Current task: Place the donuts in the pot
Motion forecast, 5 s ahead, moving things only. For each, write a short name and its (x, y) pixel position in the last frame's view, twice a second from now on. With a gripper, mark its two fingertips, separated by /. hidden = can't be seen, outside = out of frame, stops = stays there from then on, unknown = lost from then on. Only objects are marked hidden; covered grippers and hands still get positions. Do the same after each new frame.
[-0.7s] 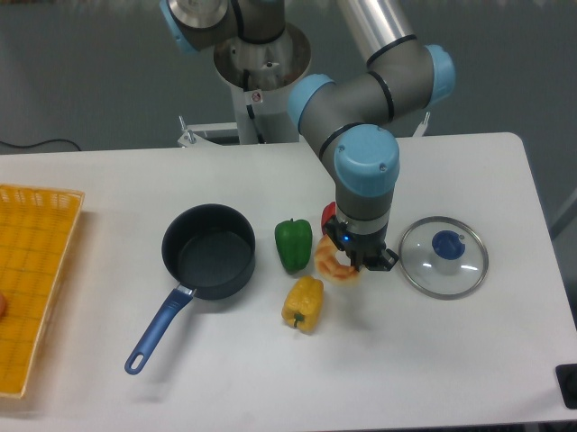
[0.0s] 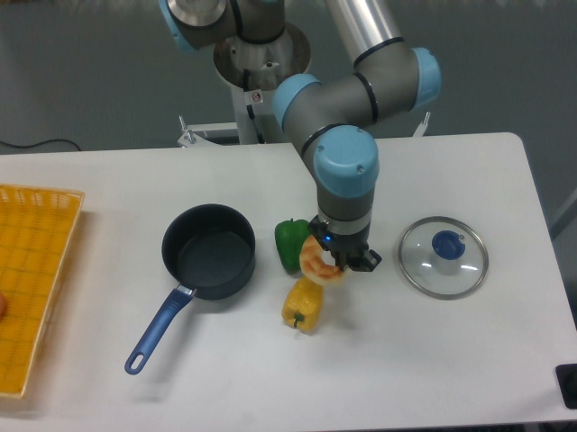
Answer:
glazed donut: (323, 260) (284, 257) (248, 253) (224, 248) (215, 247) (211, 246) (209, 246) (210, 249) (218, 255) (229, 261) (229, 261)
gripper: (345, 267)/(342, 264) (311, 260)/(307, 257) (266, 258)/(263, 255) (242, 251)/(239, 248) (234, 254)/(229, 250) (243, 263)/(223, 246) (246, 266)/(221, 246) (246, 268)/(221, 248) (246, 268)/(220, 248) (246, 268)/(221, 248) (267, 269)/(235, 247)

